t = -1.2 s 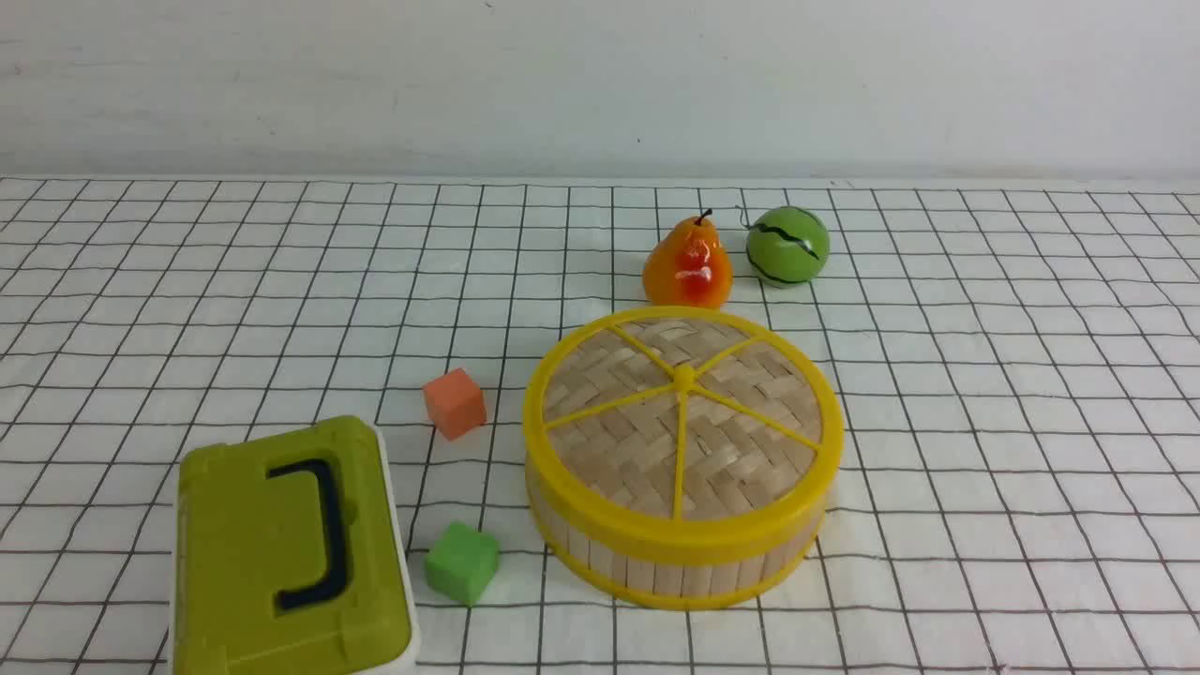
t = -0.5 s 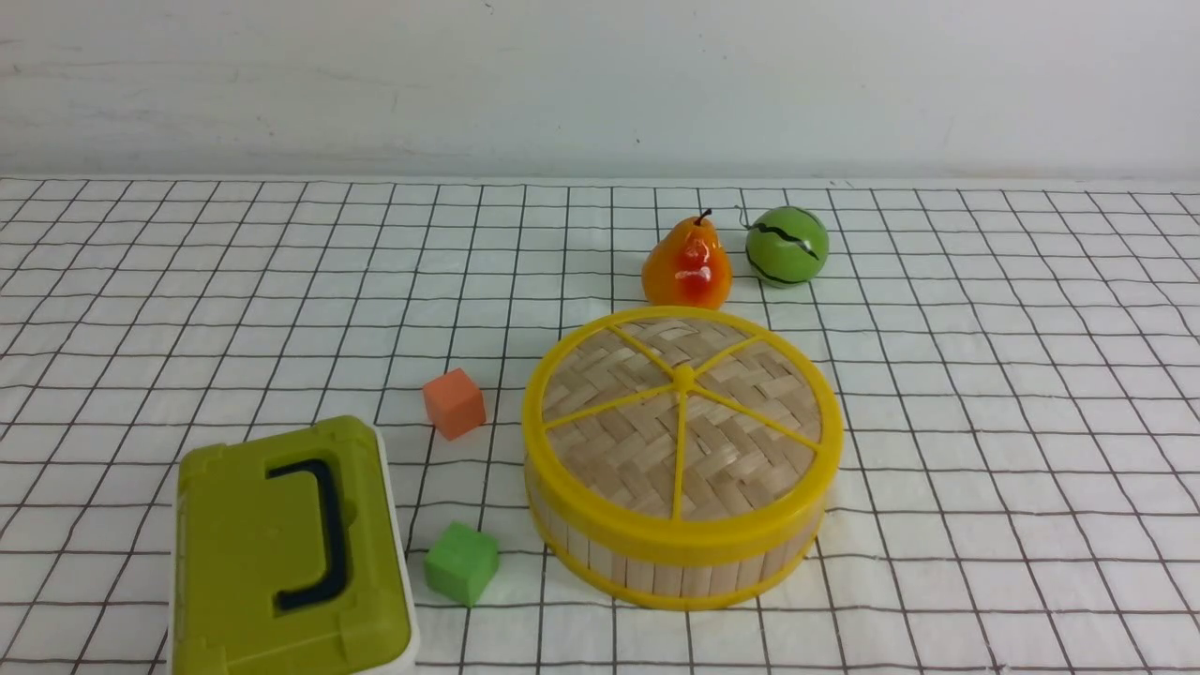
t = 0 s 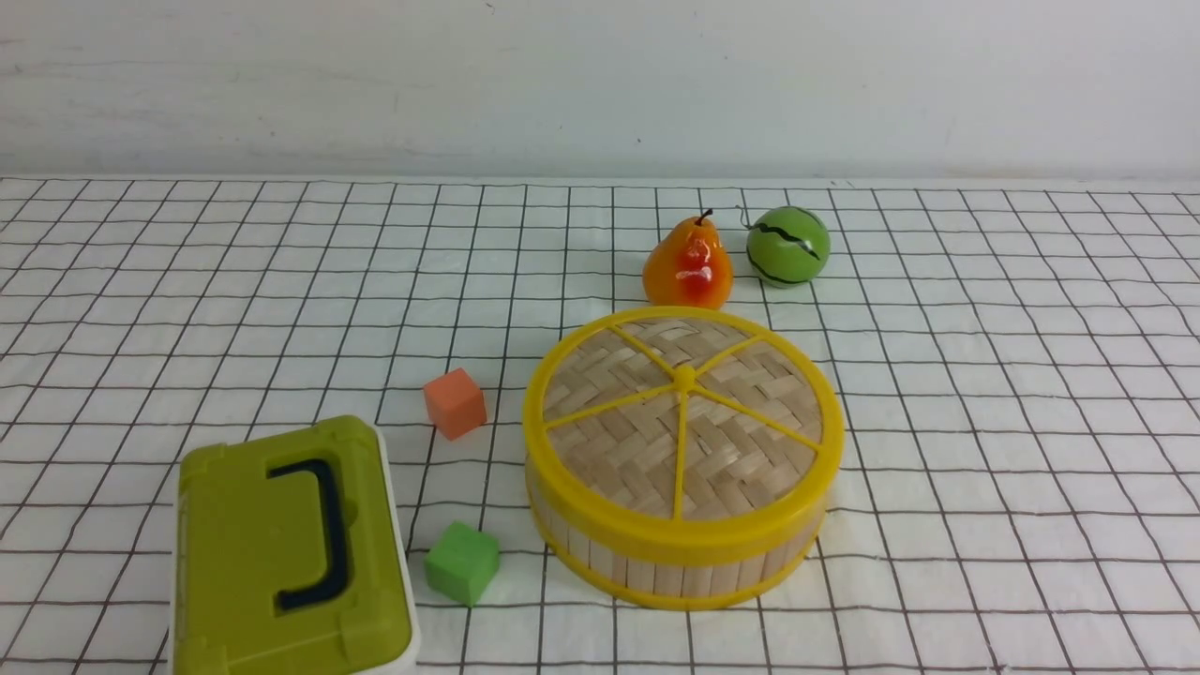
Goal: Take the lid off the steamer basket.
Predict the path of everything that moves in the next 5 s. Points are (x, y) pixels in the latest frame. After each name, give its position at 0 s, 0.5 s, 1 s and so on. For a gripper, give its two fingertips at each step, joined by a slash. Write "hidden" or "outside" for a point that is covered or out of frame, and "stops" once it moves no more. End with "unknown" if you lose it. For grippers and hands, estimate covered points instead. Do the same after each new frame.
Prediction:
woven steamer lid with yellow rim: (682, 429) (682, 429) (682, 429) (682, 429) (682, 429) (682, 429) (682, 429) (682, 429) (696, 375) (914, 374) (1065, 423)
black robot gripper: outside outside outside outside outside (965, 422)/(988, 437) (748, 365)/(770, 376) (666, 376)/(685, 384) (683, 324)/(702, 332) (912, 321)/(931, 327) (1067, 372)/(1086, 377)

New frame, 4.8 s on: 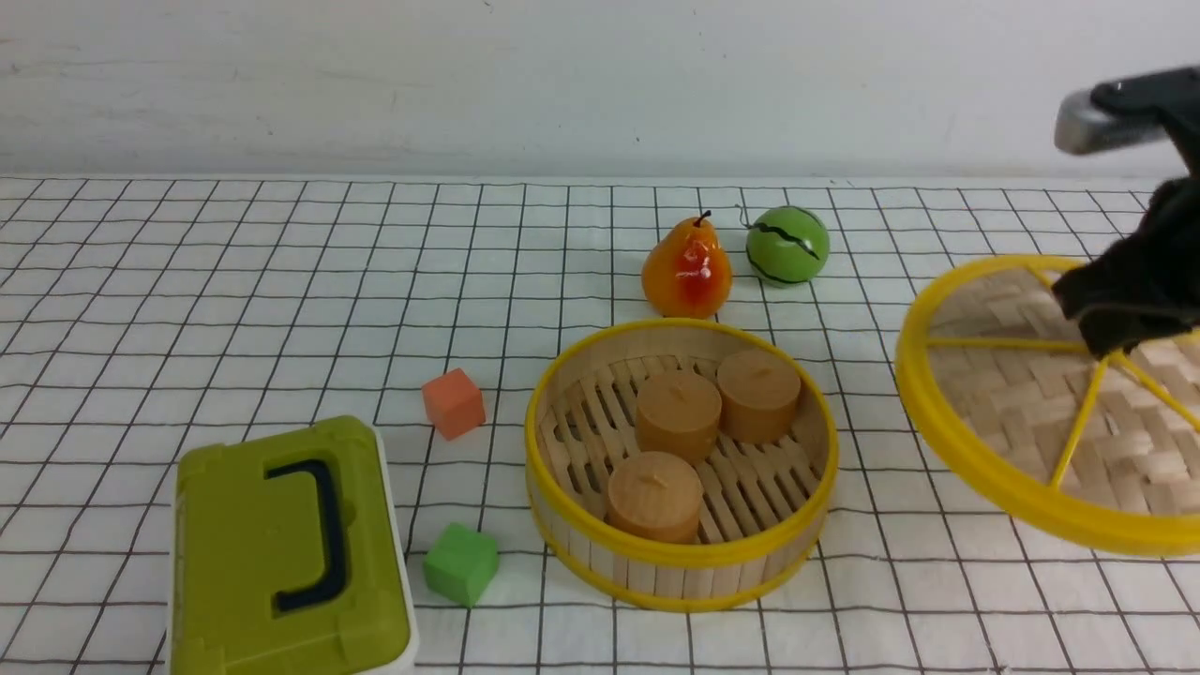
woven steamer lid with yellow rim: (1086, 403) (1033, 454) (1001, 484) stops
black robot gripper: (1091, 349)/(1110, 354) (1032, 406)/(1050, 412) (996, 441)/(1014, 446) outside outside outside outside outside outside outside outside

